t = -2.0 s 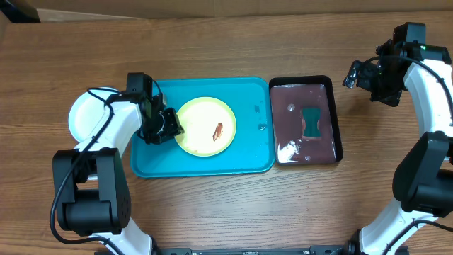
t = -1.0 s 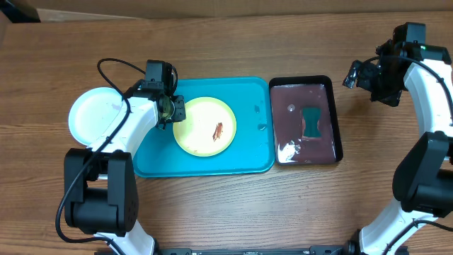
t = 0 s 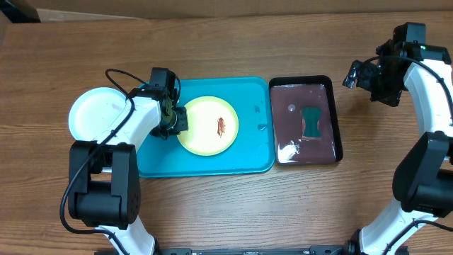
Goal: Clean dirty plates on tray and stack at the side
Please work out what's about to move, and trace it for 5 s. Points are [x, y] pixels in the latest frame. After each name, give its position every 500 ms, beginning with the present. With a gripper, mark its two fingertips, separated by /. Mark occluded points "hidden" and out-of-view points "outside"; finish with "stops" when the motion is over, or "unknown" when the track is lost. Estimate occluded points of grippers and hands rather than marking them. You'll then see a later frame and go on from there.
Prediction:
green and pink sponge: [311, 123] [311, 123] [311, 123] [310, 125] [310, 130] [308, 131] [309, 132] [311, 131] [309, 130] [305, 115] [304, 116]
robot's right gripper: [343, 85]/[374, 97] [325, 84]/[345, 98] [300, 111]/[327, 114] [295, 117]/[323, 119] [291, 117]/[317, 120] [292, 118]/[317, 120] [297, 130]/[318, 130] [298, 131]/[313, 131] [302, 132]/[305, 132] [301, 114]/[302, 114] [302, 115]/[302, 115]

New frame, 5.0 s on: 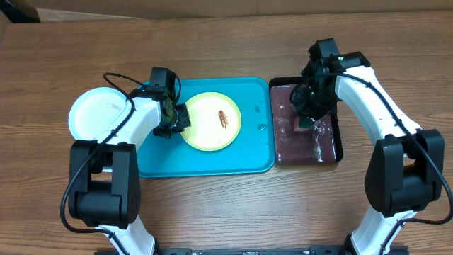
yellow plate: [210, 121] [215, 123] stops
green and pink sponge: [304, 116] [305, 116] [308, 120] [308, 123] [281, 120] [255, 117] [229, 113] [229, 120] [230, 127] [230, 133] [214, 132]
robot's left gripper: [180, 127]/[181, 127] [185, 130]/[185, 130] [186, 129]/[186, 129] [186, 130]/[186, 130] stops
robot's right gripper: [302, 115]/[302, 115] [303, 115]/[303, 115] [305, 117]/[306, 117] [304, 122]/[304, 122] [295, 87]/[296, 87] [241, 94]/[241, 94] [233, 105]/[234, 105] [235, 113]/[235, 113] [232, 117]/[233, 117] [224, 131]/[225, 131] [212, 131]/[212, 131]

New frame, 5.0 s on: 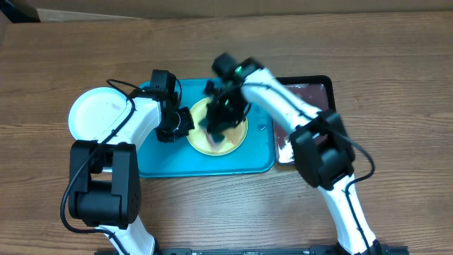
green and pink sponge: [214, 132] [229, 104] [220, 108] [269, 103] [286, 105] [296, 109] [305, 113] [306, 109] [305, 113] stops
robot's right gripper: [212, 131]/[212, 131] [228, 106]/[229, 106] [220, 110]/[220, 110] [263, 103]/[263, 103] [302, 98]/[302, 98] [301, 114]/[304, 114] [303, 115]/[304, 115] [304, 108]/[305, 108] [297, 115]/[308, 115] [328, 79]/[357, 87] [357, 72]/[387, 86]

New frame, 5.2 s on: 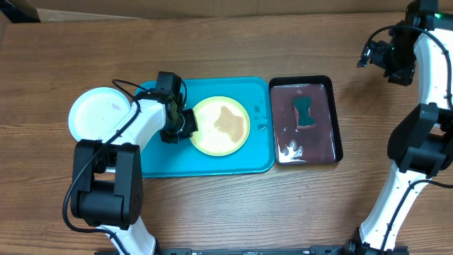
yellow plate: [219, 126] [230, 93] [268, 89] [295, 92] [315, 93] [330, 93] [335, 90] [333, 86] [302, 69] [248, 41] [145, 63]
robot's left gripper: [191, 134]/[191, 134] [190, 99]/[191, 99] [235, 84]/[235, 84] [267, 90]/[267, 90] [292, 82]/[292, 82] [321, 83]/[321, 83] [324, 76]/[324, 77] [324, 79]/[324, 79] [313, 66]/[313, 66] [231, 37]/[231, 37] [118, 63]/[118, 63]

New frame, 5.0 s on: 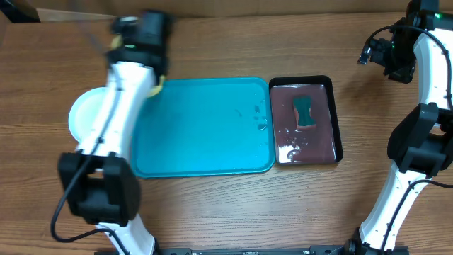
yellow plate: [138, 65] [79, 93] [93, 109] [100, 116] stops
robot's left gripper: [111, 67]/[111, 67] [57, 117]/[57, 116] [71, 131]/[71, 131] [87, 128]/[103, 109] [132, 111]/[156, 94] [141, 109]/[165, 94] stops
robot's right gripper: [358, 64]/[388, 77] [358, 64]/[388, 77] [358, 64]/[388, 77] [358, 64]/[388, 77] [358, 64]/[388, 77] [358, 64]/[388, 77] [340, 45]/[374, 55] [345, 42]/[398, 35] [384, 134]/[443, 120] [385, 147]/[445, 124] [343, 150]/[389, 133]

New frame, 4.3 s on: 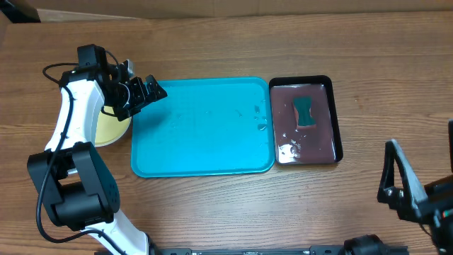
robot's left gripper: [141, 109]/[165, 94] [141, 109]/[165, 94] [141, 109]/[165, 94] [141, 109]/[165, 94] [141, 109]/[165, 94] [141, 109]/[165, 94] [141, 109]/[165, 94] [141, 109]/[165, 94] [138, 106]/[163, 91] [119, 99]/[151, 86] [128, 136]/[163, 130]
robot's right gripper: [389, 139]/[450, 119] [353, 150]/[404, 130] [333, 142]/[374, 131] [322, 147]/[359, 141] stops

